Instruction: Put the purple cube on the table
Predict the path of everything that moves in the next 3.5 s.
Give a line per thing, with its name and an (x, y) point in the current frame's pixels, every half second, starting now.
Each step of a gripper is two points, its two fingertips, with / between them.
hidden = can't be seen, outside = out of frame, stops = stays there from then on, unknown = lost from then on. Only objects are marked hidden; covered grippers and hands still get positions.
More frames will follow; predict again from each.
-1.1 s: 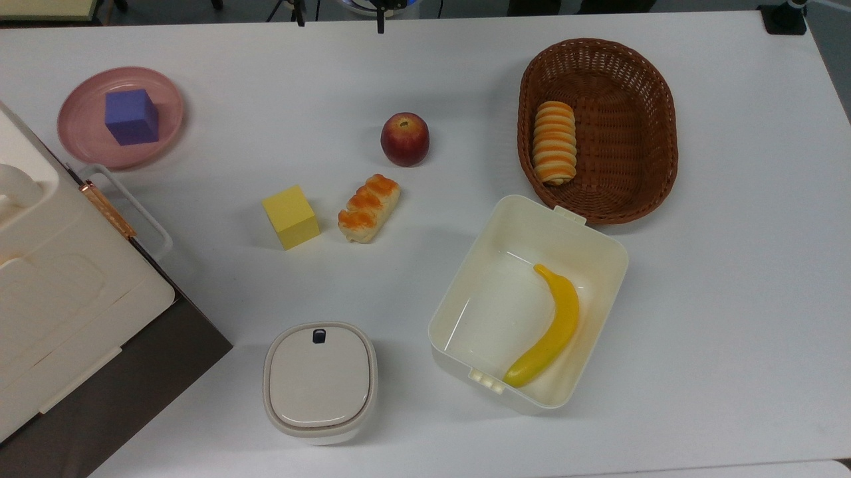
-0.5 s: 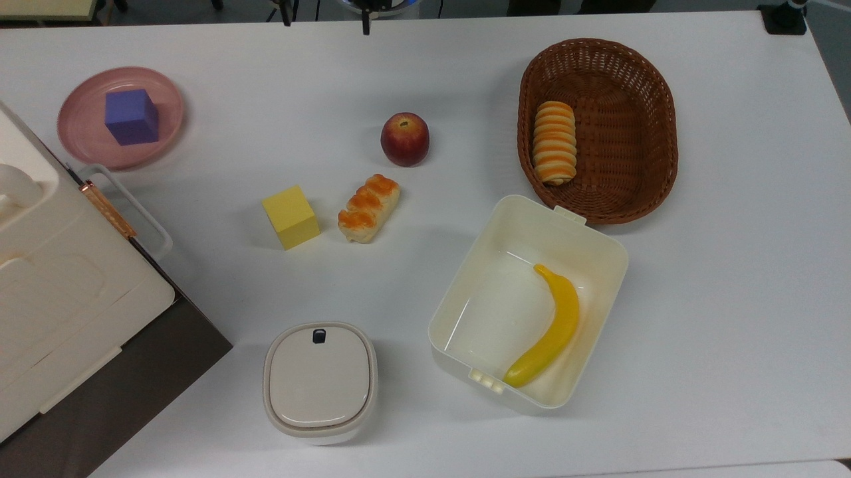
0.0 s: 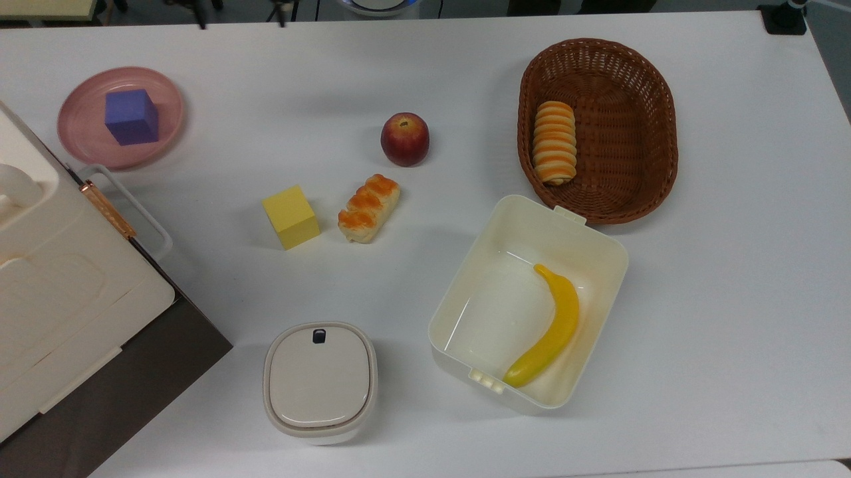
purple cube: (132, 117) (132, 117) (132, 117) (131, 117) (130, 116) (140, 112) (245, 147) (291, 173)
gripper: (202, 24)/(274, 21) (99, 52)/(164, 43) (93, 100)/(152, 90) (99, 112)/(155, 102) (113, 123)/(147, 118) (120, 115)/(157, 111) (229, 152)/(269, 150) (285, 150)/(346, 148)

